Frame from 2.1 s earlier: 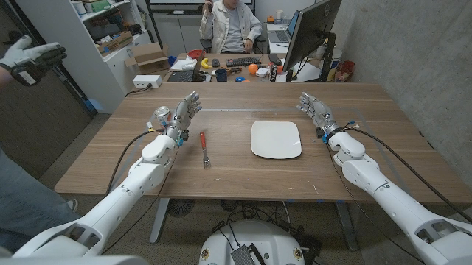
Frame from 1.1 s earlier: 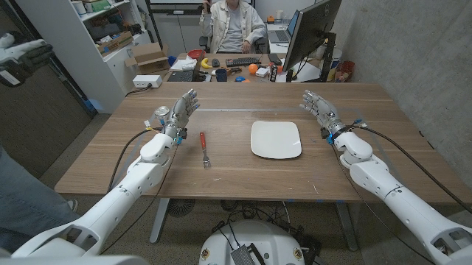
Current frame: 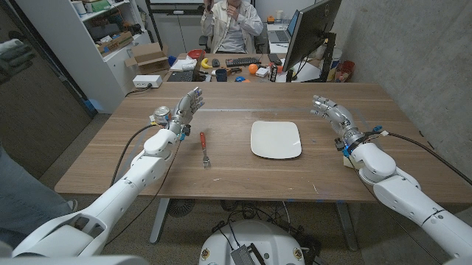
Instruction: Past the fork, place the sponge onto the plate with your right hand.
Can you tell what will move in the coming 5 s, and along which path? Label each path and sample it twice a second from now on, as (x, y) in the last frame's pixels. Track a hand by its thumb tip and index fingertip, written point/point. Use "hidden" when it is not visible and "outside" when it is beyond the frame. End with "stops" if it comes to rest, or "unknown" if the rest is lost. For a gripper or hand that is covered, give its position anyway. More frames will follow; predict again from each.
right robot hand: (310, 111)/(314, 96) (318, 112)/(320, 99) (325, 115)/(326, 102) (329, 121)/(330, 107) (334, 128)/(333, 112) (337, 136)/(337, 117) (341, 144)/(341, 121) (342, 151)/(343, 125) (343, 155)/(344, 128) (345, 158)/(349, 131) (346, 162)/(350, 135)
gloved human hand: (0, 40)/(22, 42) (0, 41)/(16, 46) (0, 44)/(13, 51) (0, 48)/(9, 54) (0, 53)/(6, 58) (0, 58)/(10, 62) (1, 69)/(17, 68) (9, 88)/(23, 73) (15, 91)/(30, 75) (19, 95)/(35, 79) (23, 102)/(39, 85)
bare human hand on the right: (228, 9)/(228, 5) (229, 16)/(228, 17) (235, 35)/(233, 42) (243, 48)/(244, 53) stops

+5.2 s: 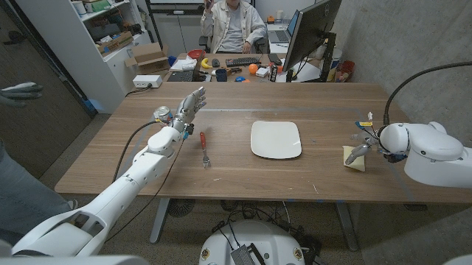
yellow sponge: (354, 158) (354, 158) (355, 158) (356, 159) (357, 159) (356, 156) (354, 150) (352, 144) (343, 139) (332, 133) (321, 128)
right robot hand: (346, 163)/(351, 137) (345, 165)/(353, 140) (346, 165)/(353, 142) (347, 163)/(354, 145) (349, 162)/(354, 148) (349, 157)/(354, 146) (348, 150)/(352, 140) (346, 143)/(350, 134) (338, 138)/(342, 128) (328, 133)/(332, 123) (317, 128)/(321, 119)
gloved human hand: (24, 105)/(41, 87) (29, 108)/(47, 91) (31, 113)/(47, 98) (33, 118)/(43, 109) (34, 123)/(40, 120) (27, 115)/(32, 112) (17, 105)/(21, 102) (6, 95)/(11, 92) outside outside outside

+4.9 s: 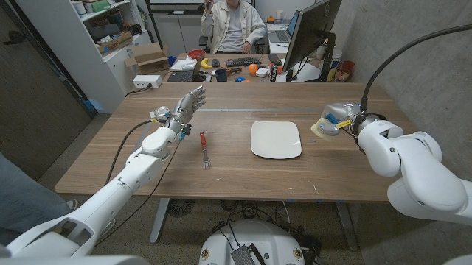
yellow sponge: (324, 129) (311, 126) (303, 122) (294, 120) (284, 119) (275, 120) (270, 121) (268, 124) (269, 128) (270, 131) (270, 133)
right robot hand: (319, 129)/(324, 119) (307, 126)/(311, 116) (299, 122)/(303, 113) (289, 120)/(293, 110) (279, 119)/(282, 110) (271, 120)/(273, 110) (265, 121)/(268, 111) (263, 123)/(265, 114) (264, 127)/(267, 118) (266, 130)/(268, 121) (265, 132)/(266, 122)
gloved human hand: outside outside outside outside outside (5, 61)/(9, 57) (14, 65)/(19, 61) (23, 71)/(29, 67) (28, 75)/(35, 72) (28, 74)/(34, 71) (26, 70)/(32, 68)

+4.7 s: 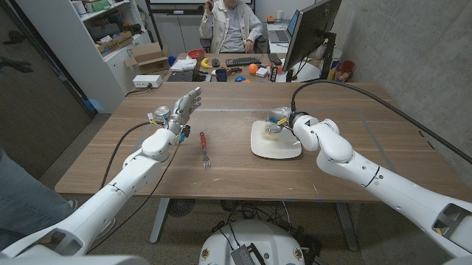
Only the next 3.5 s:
right robot hand: (266, 131)/(268, 121) (265, 133)/(266, 123) (263, 135)/(263, 125) (261, 136)/(262, 124) (261, 130)/(263, 114) (258, 113)/(260, 98) (256, 95)/(258, 83) (260, 86)/(262, 77)
gloved human hand: (27, 72)/(33, 70) (25, 69)/(32, 66) (24, 65)/(30, 62) (24, 63)/(29, 60) outside outside outside outside

